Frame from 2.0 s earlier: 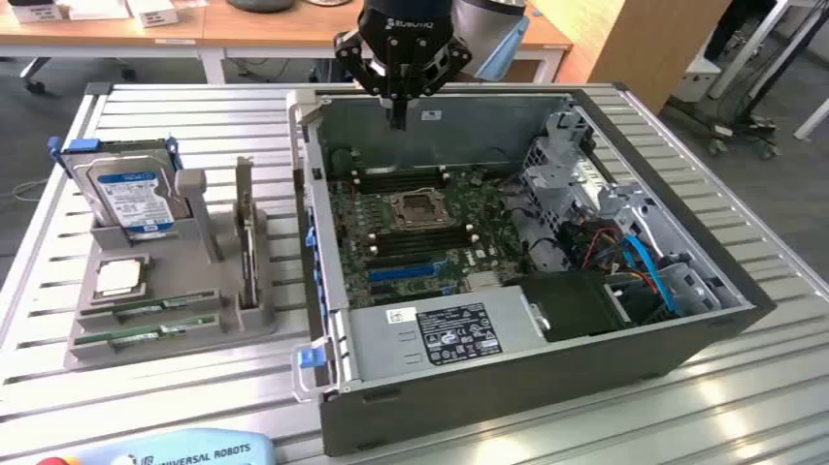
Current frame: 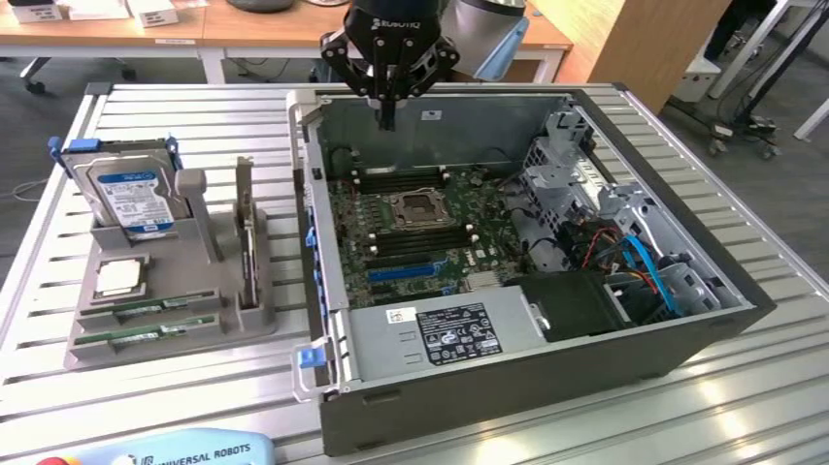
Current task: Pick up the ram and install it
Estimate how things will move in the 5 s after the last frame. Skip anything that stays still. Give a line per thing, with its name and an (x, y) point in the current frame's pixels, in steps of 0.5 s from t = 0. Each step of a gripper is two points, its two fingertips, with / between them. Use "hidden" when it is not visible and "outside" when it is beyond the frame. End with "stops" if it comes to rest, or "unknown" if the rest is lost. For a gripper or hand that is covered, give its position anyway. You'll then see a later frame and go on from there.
black robot gripper: (382, 129)/(391, 129) (376, 129)/(385, 129) (370, 129)/(380, 129) (364, 130)/(373, 130) (359, 130)/(368, 130) (354, 131)/(363, 131) (348, 131)/(357, 131) (342, 132)/(351, 132) (335, 132)/(345, 132) (327, 133)/(336, 133) (318, 134)/(327, 134)

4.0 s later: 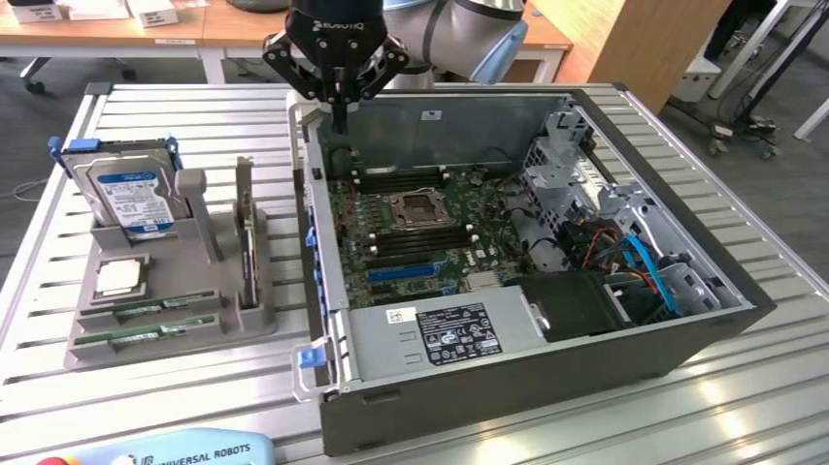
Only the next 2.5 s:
black robot gripper: (335, 132)/(345, 132) (327, 133)/(336, 133) (318, 134)/(327, 134) (308, 134)/(317, 134) (299, 135)/(308, 135) (294, 136)/(303, 136)

